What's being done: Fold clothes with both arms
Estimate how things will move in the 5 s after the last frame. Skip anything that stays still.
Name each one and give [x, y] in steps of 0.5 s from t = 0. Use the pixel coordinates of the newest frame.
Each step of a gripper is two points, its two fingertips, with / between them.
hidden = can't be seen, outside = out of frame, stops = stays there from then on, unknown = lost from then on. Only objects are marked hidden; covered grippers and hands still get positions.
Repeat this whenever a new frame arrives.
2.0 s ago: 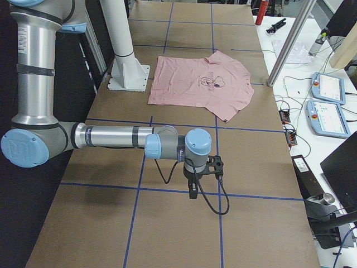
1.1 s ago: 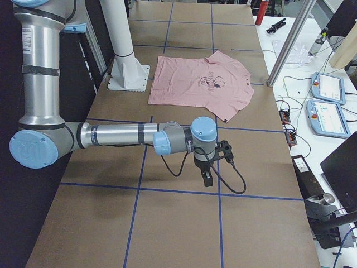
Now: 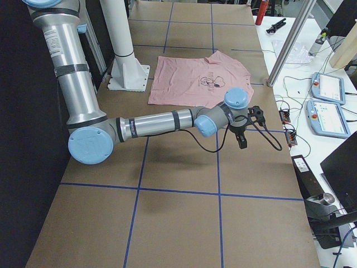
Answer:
robot's left gripper: outside [229, 7]/[224, 11] stops
robot's right gripper: [236, 130]/[242, 146] [239, 108]/[241, 121] [235, 108]/[236, 118] [231, 113]/[231, 121] [229, 115]/[229, 123] [228, 116]/[229, 123] [229, 119]/[229, 121] [229, 117]/[229, 117] [231, 103]/[231, 103] [230, 86]/[230, 86] [230, 83]/[229, 84]

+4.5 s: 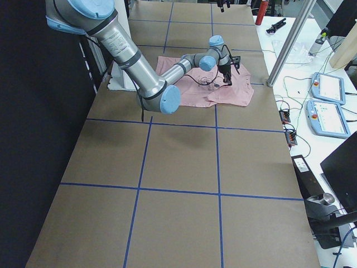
robot's left gripper: [228, 10]/[223, 14] [228, 10]/[223, 14] [226, 18]/[222, 22] [221, 35]/[220, 39] [216, 46]/[216, 50] [217, 50]/[217, 53] [218, 51]/[218, 54] [218, 53]/[218, 53] [220, 52]/[220, 52] [222, 60]/[222, 60] [221, 65]/[221, 67]
robot's right gripper: [230, 85]/[230, 85] [230, 82]/[229, 84] [233, 78]/[233, 87] [233, 91]/[237, 103] [232, 96]/[236, 109] stops

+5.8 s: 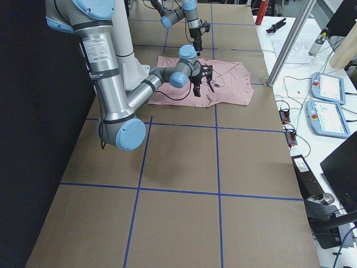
robot's left gripper: [202, 52]/[199, 57] [181, 52]/[179, 55] [165, 54]/[164, 59] [160, 56]/[159, 60] stops
robot's right gripper: [201, 85]/[200, 97] [170, 85]/[166, 96] [159, 87]/[155, 97] stops

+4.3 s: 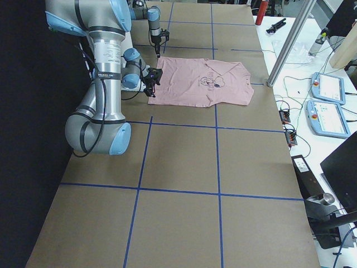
robot's right gripper: [159, 86]/[155, 97] [159, 86]/[155, 97] [159, 86]/[155, 97] [159, 86]/[155, 97] [158, 91]/[154, 100] [154, 97]/[151, 104] [154, 97]/[151, 104] [154, 99]/[151, 105] [154, 100]/[151, 106] [153, 102]/[152, 103] [153, 99]/[153, 99]

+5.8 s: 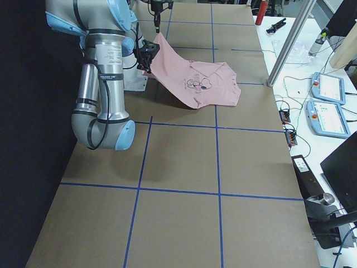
pink printed T-shirt: [193, 78] [195, 81] [203, 83] [207, 85] [210, 86] stops
robot's left gripper: [158, 34]/[158, 34] [170, 33]/[170, 33] [192, 41]/[192, 41] [206, 42]/[206, 42] [221, 50]/[221, 51] [232, 48]/[231, 52] [226, 41]/[224, 48] [207, 47]/[204, 52] [193, 57]/[191, 62] [190, 61]/[189, 64] [189, 61]/[188, 65]
robot's right gripper: [150, 73]/[150, 73] [161, 68]/[161, 68] [191, 76]/[191, 76] [214, 86]/[214, 86] [230, 95]/[230, 95] [244, 104]/[243, 109] [239, 98]/[239, 108] [231, 92]/[231, 103] stops

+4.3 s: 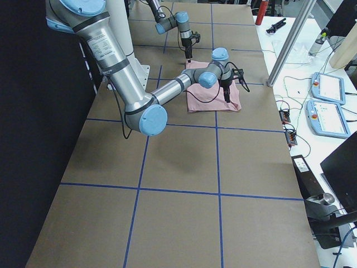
pink printed T-shirt: [213, 87] [213, 87] [213, 87] [213, 87] [214, 80] [216, 73] [221, 69] stops
robot's left gripper: [191, 59]/[190, 63] [190, 61]/[188, 64] [189, 62]/[187, 65] [187, 64]/[187, 64] [192, 58]/[191, 58] [215, 47]/[215, 47] [237, 48]/[237, 48] [242, 47]/[242, 49] [241, 41]/[238, 47] stops
robot's right gripper: [228, 91]/[228, 102] [228, 91]/[228, 102] [228, 91]/[228, 102] [228, 92]/[228, 103] [227, 92]/[227, 103] [226, 92]/[226, 102] [226, 92]/[226, 102] [226, 90]/[226, 101] [227, 78]/[225, 88] [227, 74]/[224, 81] [219, 74]/[217, 81]

